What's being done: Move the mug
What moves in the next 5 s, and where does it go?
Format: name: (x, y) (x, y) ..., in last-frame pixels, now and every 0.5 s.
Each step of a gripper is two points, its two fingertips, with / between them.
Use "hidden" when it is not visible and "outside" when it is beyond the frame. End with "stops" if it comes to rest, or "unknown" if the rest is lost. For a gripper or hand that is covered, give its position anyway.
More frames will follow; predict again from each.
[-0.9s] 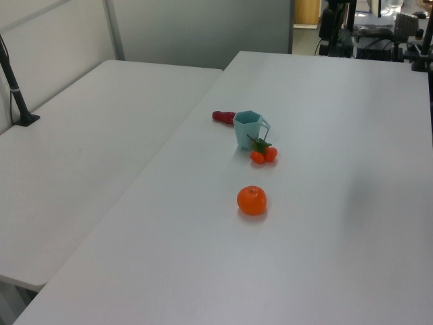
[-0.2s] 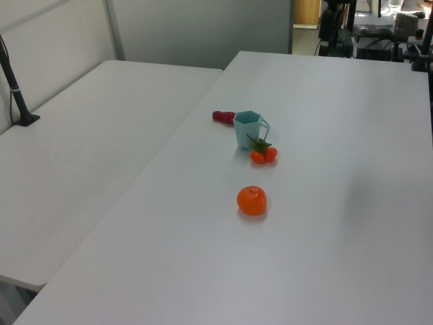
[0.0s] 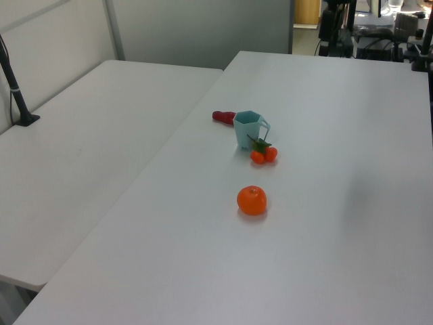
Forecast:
teal hexagonal mug: (250, 129) (250, 129) (250, 129) (250, 129) (250, 129) (250, 129) (250, 129) (250, 129) (250, 129) (249, 125) (252, 104)
gripper: (331, 46)/(323, 56) (328, 49)/(322, 60) (304, 61)/(297, 73) (288, 82)/(280, 95) (275, 108)/(267, 121) (271, 118)/(264, 133) (270, 126)/(266, 136) (267, 128)/(264, 135) (266, 130)/(264, 135) (265, 128)/(263, 132) (268, 107)/(266, 111)

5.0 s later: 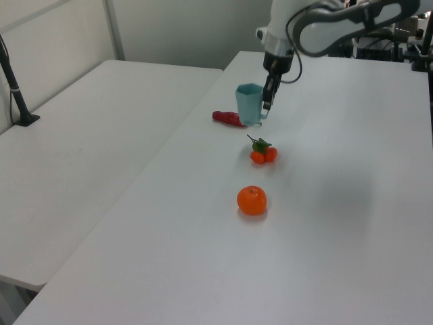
teal hexagonal mug: (252, 104) (279, 71) (318, 77) (344, 111) (349, 131) (343, 137) stops
gripper: (268, 107)/(266, 111) (295, 69)/(293, 73) (335, 71)/(334, 75) (363, 103)/(363, 108) (368, 125)/(369, 130) (361, 133)/(361, 138) (359, 135)/(358, 141) (360, 133)/(359, 144) (364, 125)/(362, 142) (355, 81)/(351, 96) (352, 45)/(344, 56)

